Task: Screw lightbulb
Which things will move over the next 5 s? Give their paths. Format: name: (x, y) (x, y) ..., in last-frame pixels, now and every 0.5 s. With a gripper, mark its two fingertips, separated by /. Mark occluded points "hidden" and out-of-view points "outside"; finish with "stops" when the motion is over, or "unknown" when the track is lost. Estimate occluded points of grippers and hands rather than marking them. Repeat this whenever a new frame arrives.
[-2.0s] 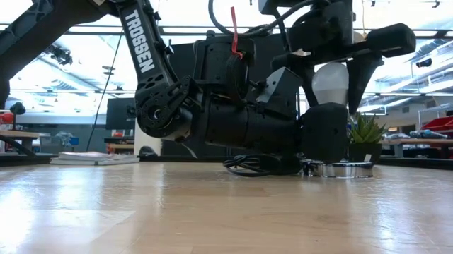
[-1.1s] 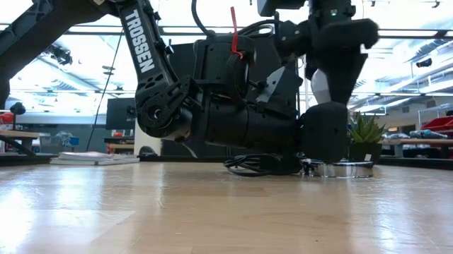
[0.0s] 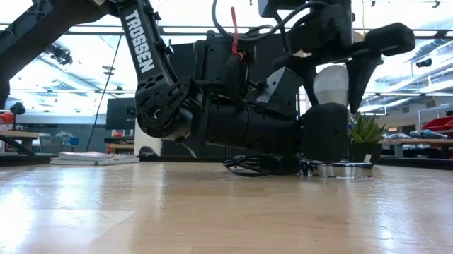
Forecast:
robot's right gripper: (353, 111)/(320, 113) (329, 111)/(333, 113) (356, 110)/(311, 114) (345, 112)/(311, 113) (337, 113)/(322, 115) (327, 117)/(334, 118) (345, 101)/(311, 107) (357, 113)/(309, 116) (347, 115)/(314, 116) (340, 113)/(322, 116) (325, 115)/(331, 115)

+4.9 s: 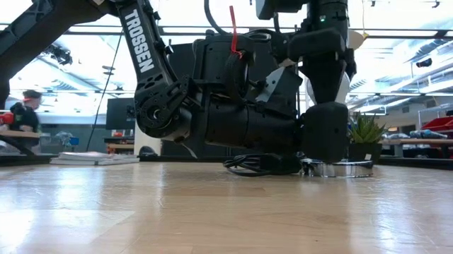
robot's right gripper: (324, 115)/(331, 116) (340, 114)/(322, 116) (360, 109)/(324, 117) (368, 110)/(314, 116) (355, 113)/(317, 114) (348, 111)/(316, 114) (325, 112)/(325, 116) (315, 114)/(328, 116) (313, 112)/(319, 114) (314, 87)/(304, 92) (326, 86)/(304, 90)

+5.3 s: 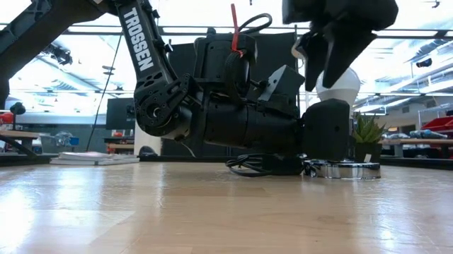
white light bulb: (338, 92) (339, 92) (339, 91) (339, 91) (337, 92) (336, 92) (335, 92) (330, 93) (323, 95) stops
chrome lamp base with socket: (343, 155) (343, 155) (344, 155) (344, 155) (341, 155) (341, 155) (340, 155) (334, 155) (328, 155) stops
robot's left gripper: (334, 141)/(354, 141) (334, 141)/(354, 140) (336, 141)/(355, 140) (334, 141)/(354, 141) (332, 142)/(352, 141) (333, 142)/(353, 142) (333, 144)/(353, 144) (320, 145)/(340, 145) (316, 145)/(336, 145) (318, 146)/(338, 145) (320, 145)/(340, 145)
robot's right gripper: (327, 85)/(309, 89) (324, 82)/(310, 90) (332, 77)/(318, 91) (343, 72)/(326, 84) (345, 93)/(322, 102) (361, 116)/(327, 119) (350, 117)/(329, 119) (328, 118)/(330, 119) (311, 119)/(329, 120) (300, 102)/(310, 106) (309, 49)/(314, 58)

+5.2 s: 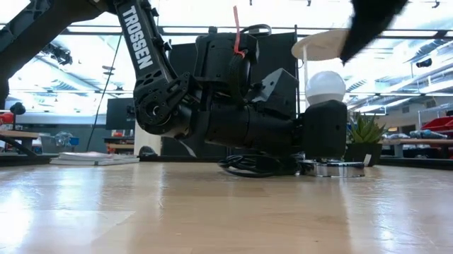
white light bulb: (326, 95) (342, 91) (347, 89) (350, 88) (349, 87) (351, 86) (355, 84) stops
chrome lamp base with socket: (331, 155) (347, 155) (353, 155) (355, 155) (355, 155) (357, 155) (360, 155) stops
bundled black power cord: (258, 166) (265, 166) stops
robot's left gripper: (322, 146)/(342, 145) (339, 146)/(359, 147) (343, 152)/(364, 151) (347, 153)/(367, 153) (340, 159)/(361, 159) (348, 157)/(369, 157) (346, 158)/(367, 158) (343, 159)/(364, 159) (346, 158)/(366, 158) (347, 158)/(368, 157) (349, 157)/(370, 156)
robot's right gripper: (340, 57)/(341, 62) (384, 102)/(372, 109) (364, 101)/(351, 105) (368, 93)/(350, 103) (420, 99)/(386, 114) (366, 99)/(349, 107) (372, 100)/(351, 110) outside/(405, 111) (382, 100)/(363, 108) (439, 80)/(392, 100) (388, 114)/(370, 116)

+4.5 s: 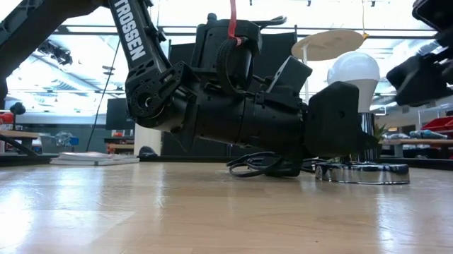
white light bulb: (354, 83) (354, 83) (355, 82) (357, 81) (358, 81) (358, 81) (362, 78) stops
chrome lamp base with socket: (362, 155) (362, 155) (363, 155) (364, 155) (365, 155) (365, 155) (369, 155) stops
robot's left gripper: (347, 158)/(368, 157) (349, 157)/(370, 156) (351, 158)/(373, 157) (351, 158)/(372, 156) (351, 159)/(372, 157) (355, 159)/(377, 157) (358, 157)/(380, 156) stops
robot's right gripper: (439, 80)/(392, 100) (388, 114)/(370, 116) (408, 89)/(377, 104) (393, 97)/(371, 105) (400, 83)/(371, 100) (435, 92)/(401, 103) (416, 73)/(373, 81) (389, 76)/(340, 84) (386, 103)/(335, 107) (377, 82)/(334, 98) (367, 70)/(330, 91)

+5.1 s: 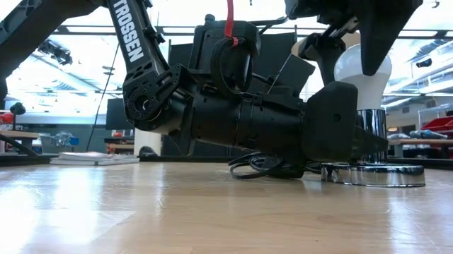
robot's right gripper: (368, 72)/(331, 92) (370, 88)/(330, 103) (370, 101)/(337, 113) (367, 102)/(348, 114) (344, 101)/(351, 114) (330, 71)/(327, 89) (347, 8)/(335, 33) (403, 29)/(379, 55) (389, 66)/(368, 86) (379, 83)/(353, 95) (369, 86)/(334, 93)

